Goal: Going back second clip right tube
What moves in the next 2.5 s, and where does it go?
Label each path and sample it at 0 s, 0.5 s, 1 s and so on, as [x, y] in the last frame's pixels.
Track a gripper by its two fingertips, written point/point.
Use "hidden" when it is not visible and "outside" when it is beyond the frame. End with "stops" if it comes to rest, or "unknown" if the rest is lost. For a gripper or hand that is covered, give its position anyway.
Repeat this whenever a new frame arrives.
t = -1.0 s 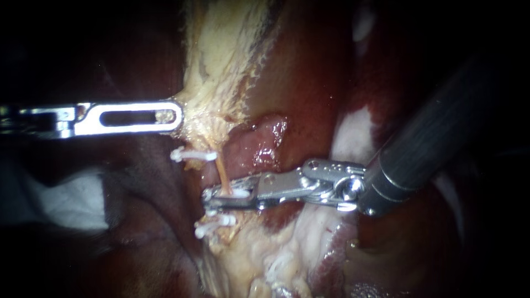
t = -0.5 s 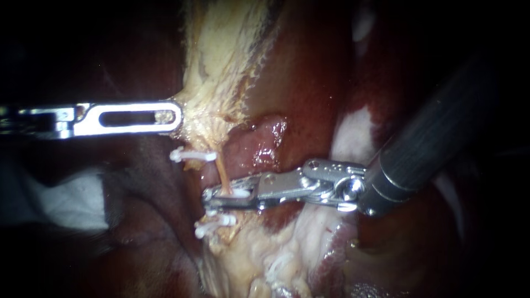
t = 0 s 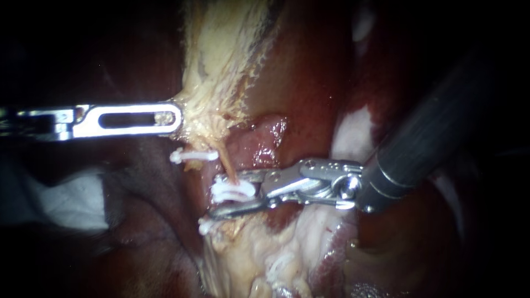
white surgical clip: [234, 188] [229, 185] [228, 186] [229, 186] [244, 187] [257, 186]
pale yellow gallbladder: [222, 68] [221, 69] [220, 69] [220, 69] [232, 70] [246, 68]
left gripper: [181, 119]/[179, 116] [181, 121]/[179, 118] [179, 121]/[177, 118] [180, 122]/[178, 118] [209, 134]/[206, 131] [239, 133]/[236, 130]
right gripper: [216, 180]/[210, 214] [232, 166]/[223, 204] [267, 161]/[263, 208] [316, 157]/[316, 207] [327, 153]/[328, 202] [326, 154]/[327, 203]

